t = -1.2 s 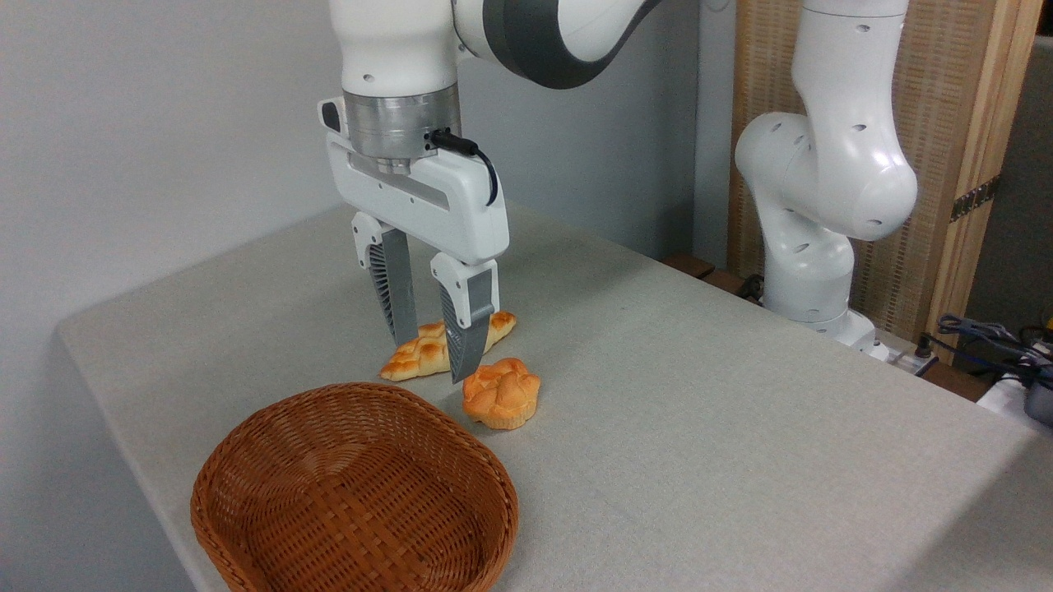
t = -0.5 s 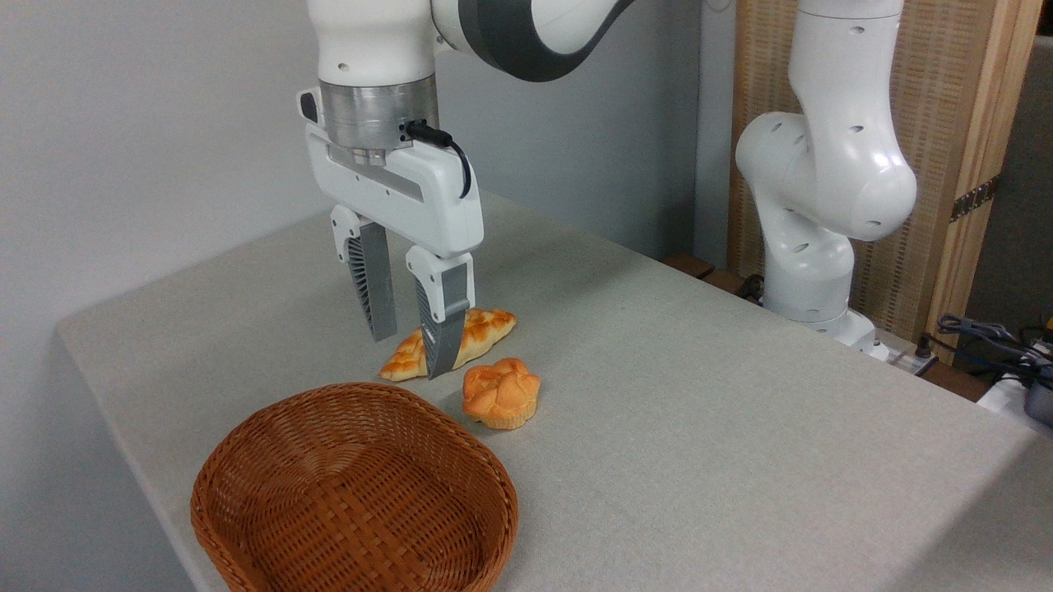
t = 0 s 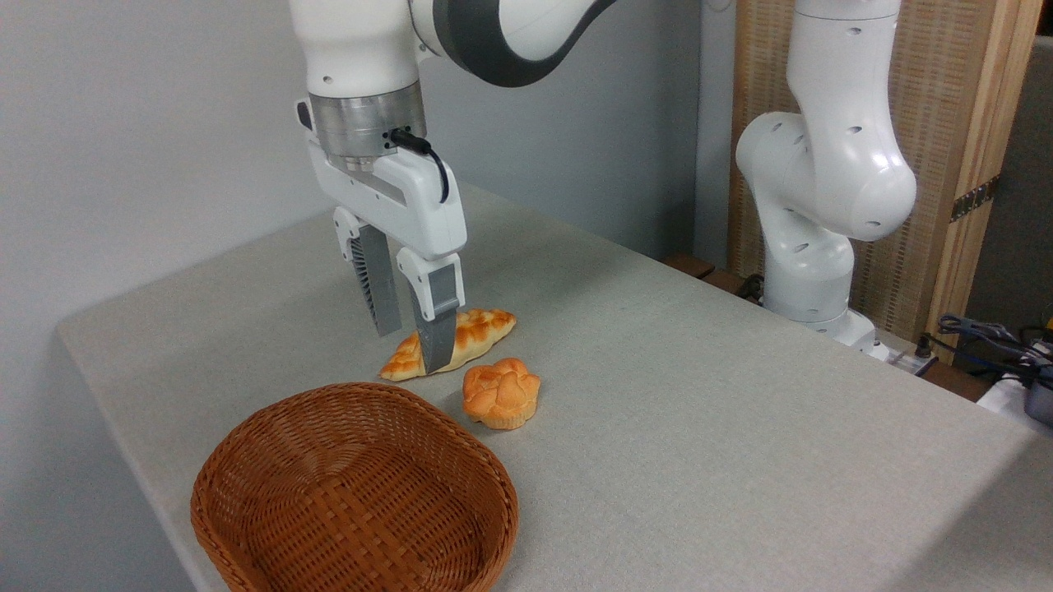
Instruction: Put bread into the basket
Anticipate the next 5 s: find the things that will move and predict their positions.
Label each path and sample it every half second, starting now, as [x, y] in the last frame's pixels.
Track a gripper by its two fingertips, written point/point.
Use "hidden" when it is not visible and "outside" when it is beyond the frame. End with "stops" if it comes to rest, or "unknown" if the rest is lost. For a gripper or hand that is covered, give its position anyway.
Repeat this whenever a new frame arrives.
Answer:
round orange bread roll: [500, 393] [500, 393] [500, 393] [500, 393] [500, 393] [500, 393] [500, 393] [496, 388] [492, 382] [488, 377] [484, 373]
robot gripper: [388, 332]/[433, 372] [385, 334]/[431, 373] [400, 328]/[449, 365] [399, 318]/[449, 355] [396, 316]/[448, 354] [395, 317]/[449, 354] [433, 335]/[480, 372] [457, 349]/[496, 387] [481, 363]/[512, 402] [489, 370]/[516, 407] [487, 372]/[512, 406]

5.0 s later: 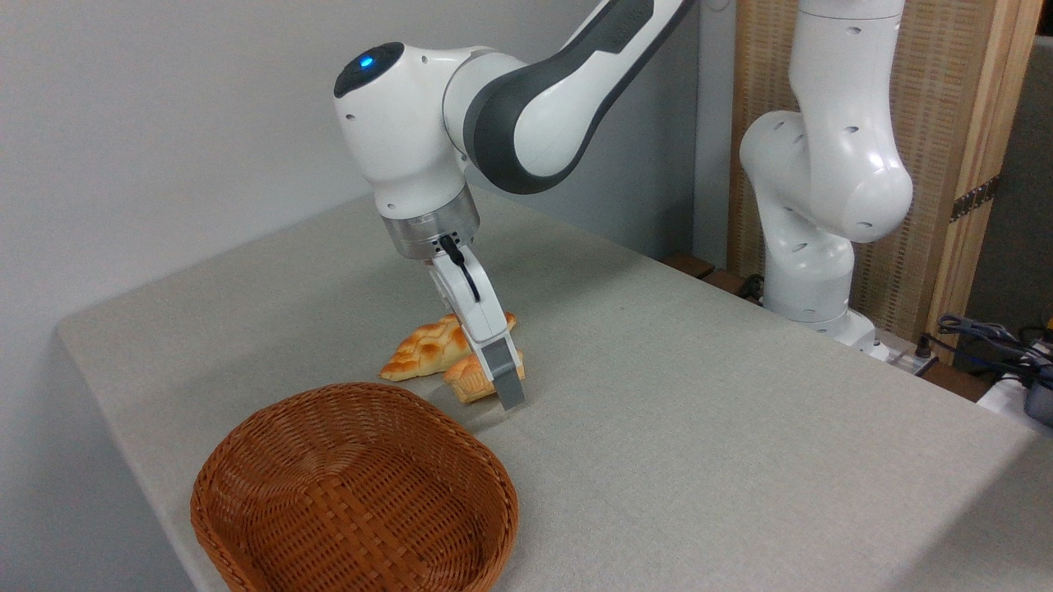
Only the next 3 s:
round orange bread roll: [484, 373] [478, 367] [449, 348] [386, 343] [346, 384] [341, 414] [335, 445]
robot gripper: [487, 372]/[512, 406] [476, 359]/[499, 391] [447, 339]/[468, 367] [389, 337]/[412, 365] [355, 359]/[388, 390] [368, 344]/[407, 379] [380, 328]/[427, 368]

